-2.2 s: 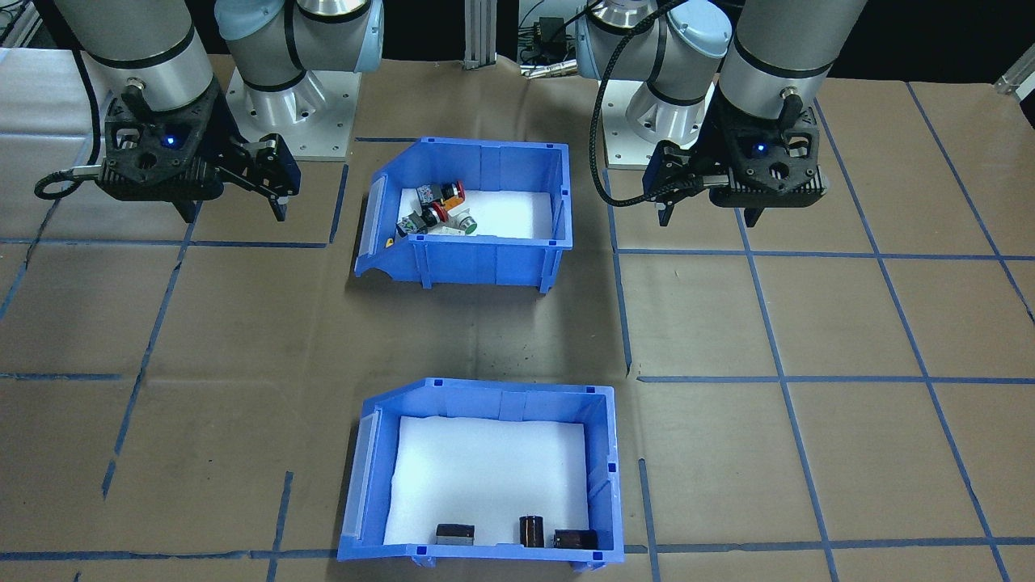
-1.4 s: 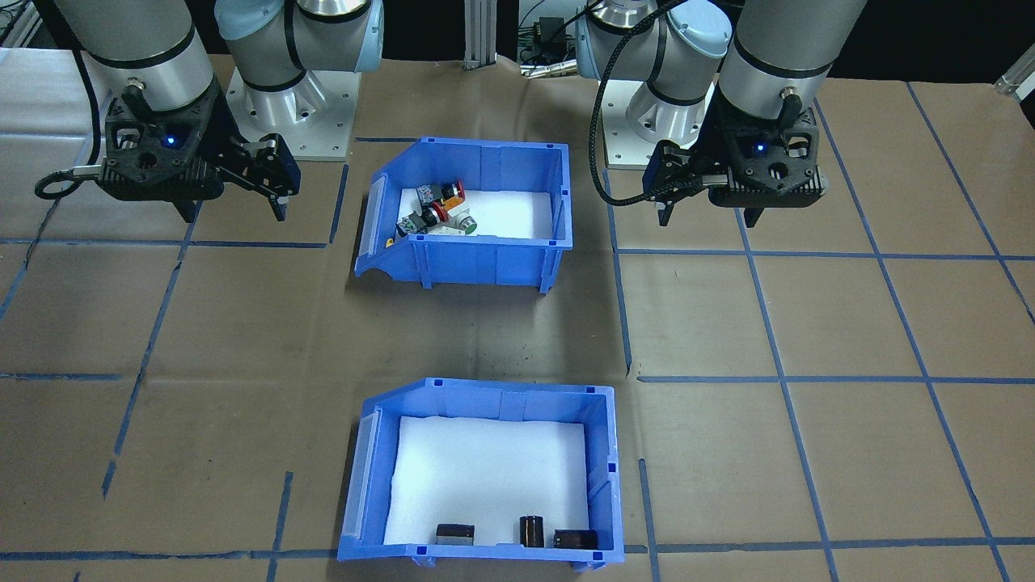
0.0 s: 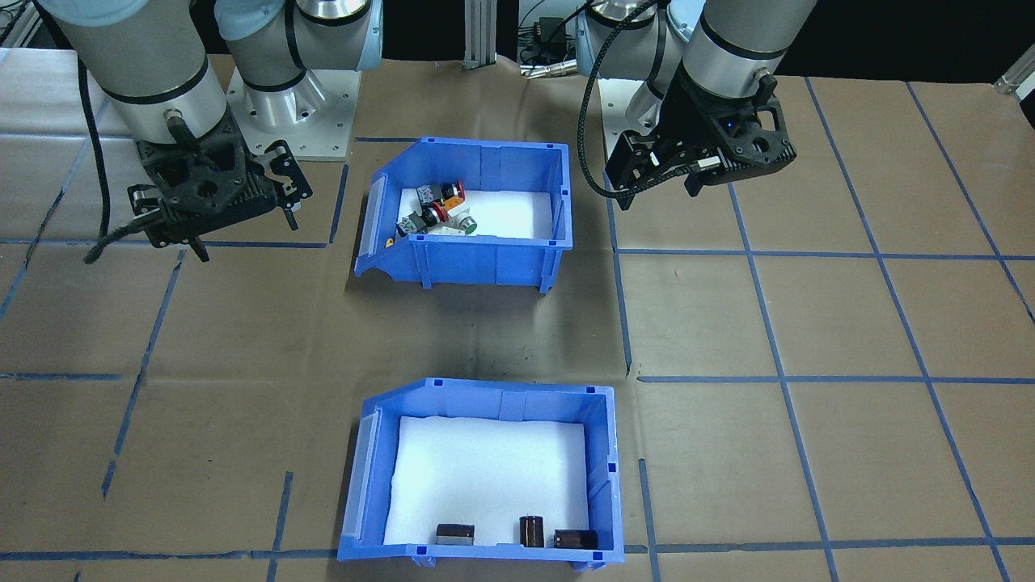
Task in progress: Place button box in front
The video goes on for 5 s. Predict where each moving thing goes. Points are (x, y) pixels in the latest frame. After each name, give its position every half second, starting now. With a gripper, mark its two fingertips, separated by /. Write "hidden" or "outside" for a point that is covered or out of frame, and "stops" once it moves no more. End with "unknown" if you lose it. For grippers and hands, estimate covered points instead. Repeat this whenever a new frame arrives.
blue bin with push buttons: (467, 213) (467, 213) (467, 213) (467, 213) (467, 213) (467, 213) (467, 213) (487, 229) (511, 254) (533, 312) (541, 369)
blue bin with black cylinders: (484, 470) (484, 470) (484, 470) (484, 470) (479, 472) (465, 477) (452, 483) (310, 488) (163, 481) (143, 400) (129, 330)
left gripper: (205, 260)/(294, 228) (278, 326)/(329, 300) (359, 378)/(380, 357) (458, 402)/(466, 383) (516, 418)/(516, 401) (504, 422)/(504, 407) (492, 426)/(492, 413) (336, 430)/(340, 417) (173, 421)/(180, 408) (132, 339)/(139, 328) (103, 268)/(110, 258)
right gripper: (624, 209)/(694, 196) (586, 166)/(626, 149) (553, 139)/(571, 120) (533, 143)/(542, 126) (518, 148)/(521, 133) (509, 157)/(511, 144) (501, 165)/(501, 155) (512, 183)/(513, 174) (527, 207)/(529, 198) (549, 259)/(552, 249) (561, 310)/(564, 300)

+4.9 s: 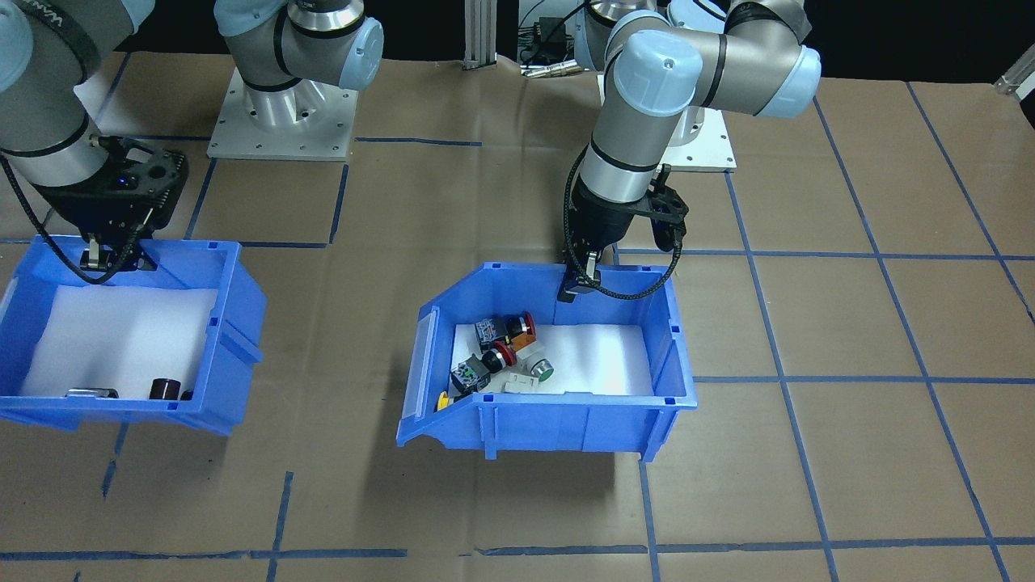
blue bin with push buttons: (551, 359) (497, 411) (483, 426) (475, 436) (467, 445) stops
blue bin with black cylinders: (126, 335) (143, 310) (152, 300) (160, 291) (169, 281) (206, 260) (246, 244) (293, 234) (340, 224) (392, 241) (418, 252)
left gripper: (99, 272)/(105, 262) (125, 250)/(131, 242) (137, 239)/(144, 231) (148, 230)/(155, 222) (161, 220)/(168, 212) (200, 200)/(205, 192) (246, 184)/(251, 176) (305, 177)/(308, 169) (364, 169)/(366, 161) (418, 188)/(420, 180) (445, 202)/(445, 193)
right gripper: (568, 301)/(571, 291) (530, 351)/(533, 340) (516, 372)/(520, 360) (506, 388)/(509, 375) (499, 398)/(503, 385) (538, 342)/(551, 320) (582, 291)/(612, 269) (636, 250)/(691, 238) (690, 209)/(771, 208) (702, 210)/(787, 207) (707, 219)/(792, 216)

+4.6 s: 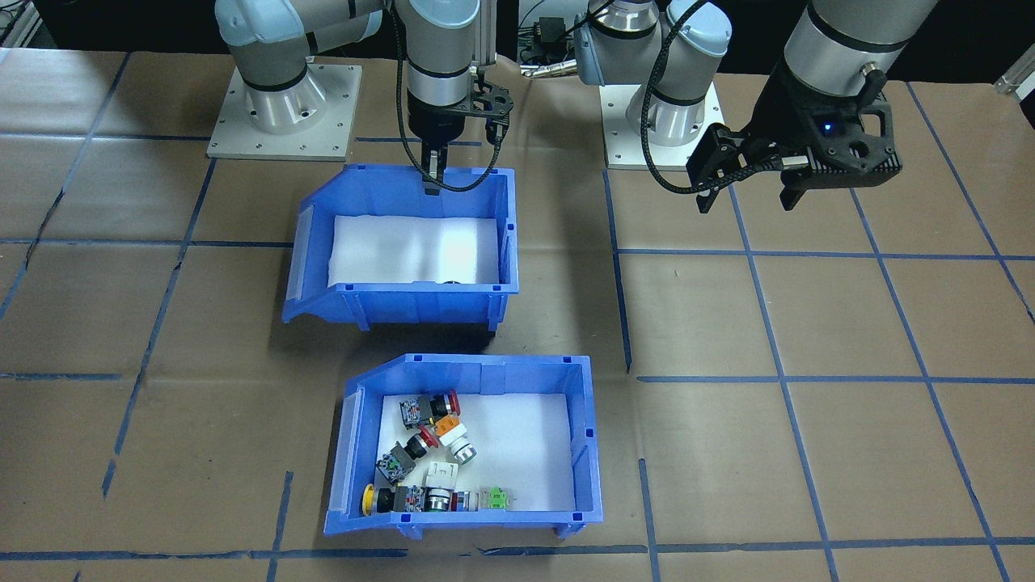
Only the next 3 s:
blue bin with black cylinders: (406, 246) (422, 254) stops
left gripper: (432, 194)/(433, 186) (449, 204)/(449, 196) (450, 209)/(450, 200) (389, 216)/(411, 202) (309, 223)/(361, 204) (230, 230)/(311, 206) (177, 221)/(271, 210)

